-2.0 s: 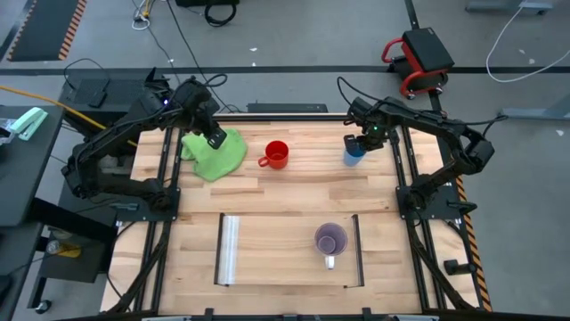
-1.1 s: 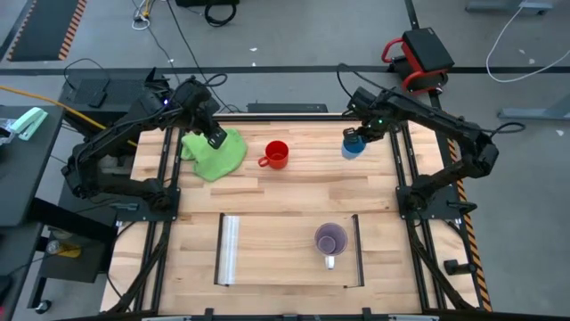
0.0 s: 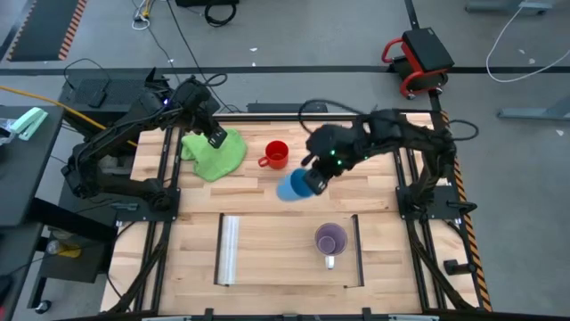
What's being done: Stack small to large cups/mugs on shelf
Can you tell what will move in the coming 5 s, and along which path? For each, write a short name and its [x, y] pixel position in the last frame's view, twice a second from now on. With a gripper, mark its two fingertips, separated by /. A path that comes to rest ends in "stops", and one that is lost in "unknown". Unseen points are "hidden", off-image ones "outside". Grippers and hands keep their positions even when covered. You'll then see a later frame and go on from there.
blue plastic cup: [295, 185] [297, 217] [293, 238] [292, 239] [292, 240] [294, 242] [292, 242] [290, 243] [289, 242] stops
robot's left gripper: [222, 128]/[223, 129] [223, 128]/[223, 128] [229, 134]/[230, 135] [243, 158]/[244, 159] [252, 190]/[252, 191] [264, 227]/[264, 228] [272, 234]/[272, 235] stops
robot's right gripper: [309, 174]/[309, 174] [311, 203]/[311, 203] [304, 224]/[304, 224] [301, 226]/[301, 226] [301, 226]/[301, 226] [303, 228]/[303, 228] [301, 229]/[301, 229] stops

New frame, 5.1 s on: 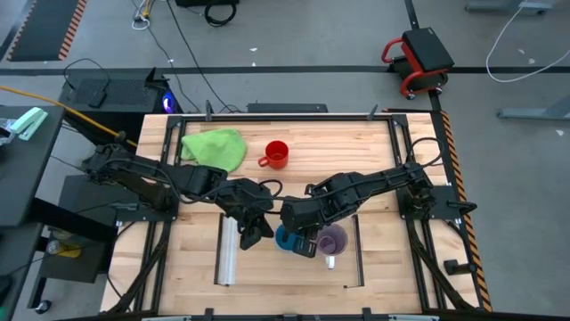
robot's left gripper: [273, 235]/[273, 237] [274, 233]/[274, 234] [278, 202]/[278, 203] [287, 218]/[287, 218] [285, 230]/[285, 230] [282, 237]/[282, 238] [284, 230]/[284, 230] [285, 224]/[286, 224] [285, 224]/[286, 225] [287, 207]/[288, 208] [279, 165]/[280, 165]
robot's right gripper: [297, 232]/[298, 226] [298, 229]/[300, 223] [303, 211]/[304, 207] [306, 209]/[306, 209] [307, 220]/[307, 220] [305, 230]/[305, 230] [311, 232]/[311, 232] [309, 241]/[309, 241] [308, 239]/[308, 239] [314, 233]/[314, 233] [318, 189]/[318, 188]

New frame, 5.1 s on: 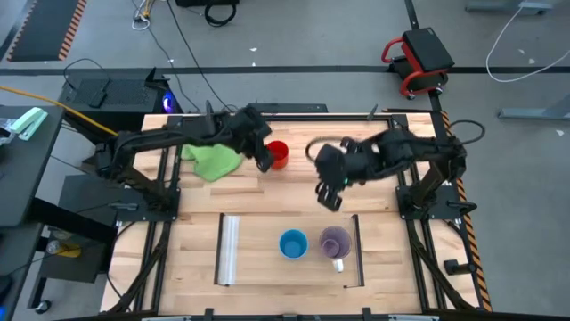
robot's left gripper: [275, 157]/[276, 157] [269, 146]/[270, 148] [267, 142]/[269, 143] [250, 146]/[252, 148] [256, 151]/[258, 153] [258, 155]/[260, 157] [263, 162]/[265, 164] [271, 168]/[273, 170] [273, 169]/[275, 171] [271, 157]/[273, 159] [270, 147]/[272, 148]
robot's right gripper: [319, 180]/[320, 178] [317, 164]/[320, 158] [317, 169]/[320, 163] [317, 169]/[320, 163] [317, 168]/[320, 163] [317, 173]/[321, 168] [317, 173]/[321, 167] [318, 176]/[321, 171] stops

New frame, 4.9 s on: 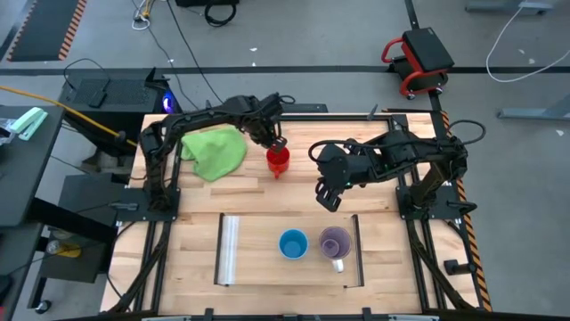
red mug: [278, 160] [278, 160] [278, 160] [278, 160] [278, 160] [278, 160] [278, 160] [272, 165] [263, 173] [253, 181] [250, 187]
robot's left gripper: [271, 146]/[272, 147] [269, 147]/[273, 149] [268, 148]/[272, 150] [269, 148]/[272, 150] [269, 148]/[272, 150] [270, 152]/[272, 153] [270, 151]/[272, 152] [271, 151]/[272, 151] [259, 151]/[260, 152] [240, 162]/[240, 162] [243, 182]/[244, 182]
robot's right gripper: [318, 180]/[322, 175] [318, 180]/[322, 175] [318, 180]/[322, 175] [318, 180]/[322, 175] [318, 180]/[322, 175] [318, 180]/[322, 175] [318, 180]/[322, 175] [318, 180]/[322, 175] [319, 182]/[322, 177] [333, 177]/[335, 171] [364, 160]/[367, 155]

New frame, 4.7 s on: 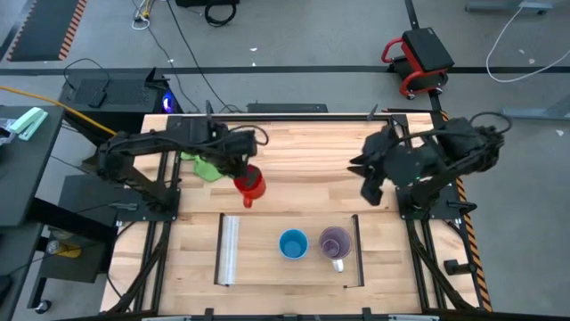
red mug: [249, 185] [250, 189] [252, 220] [248, 235] [254, 243] stops
robot's left gripper: [240, 173]/[240, 173] [238, 181]/[238, 181] [241, 208]/[241, 208] [232, 227]/[233, 227] [242, 234]/[242, 234] [237, 236]/[237, 236] [238, 236]/[239, 236] [240, 238]/[241, 238] [240, 238]/[244, 240] [243, 237]/[247, 239] [250, 231]/[253, 233]
robot's right gripper: [345, 170]/[347, 163] [366, 164]/[369, 159] [361, 176]/[364, 172] [361, 184]/[364, 179] stops

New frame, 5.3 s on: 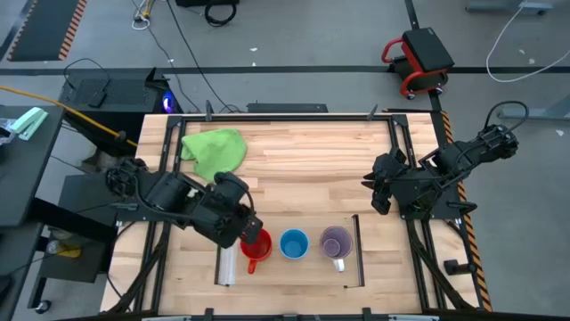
robot's left gripper: [252, 213]/[255, 215] [266, 210]/[268, 212] [267, 209]/[269, 212] [237, 172]/[237, 177] [206, 158]/[204, 163] [220, 183]/[218, 187] [200, 180]/[198, 184] [179, 173]/[177, 177] [170, 172]/[168, 175] [180, 182]/[177, 185] [198, 193]/[196, 197]
robot's right gripper: [361, 183]/[363, 178] [367, 193]/[369, 188] [382, 180]/[381, 175] [420, 149]/[415, 144] [467, 147]/[458, 141] [437, 176]/[429, 171] [432, 182]/[424, 177] [467, 153]/[459, 149] [462, 150]/[454, 146] [431, 173]/[423, 169] [404, 187]/[398, 183]

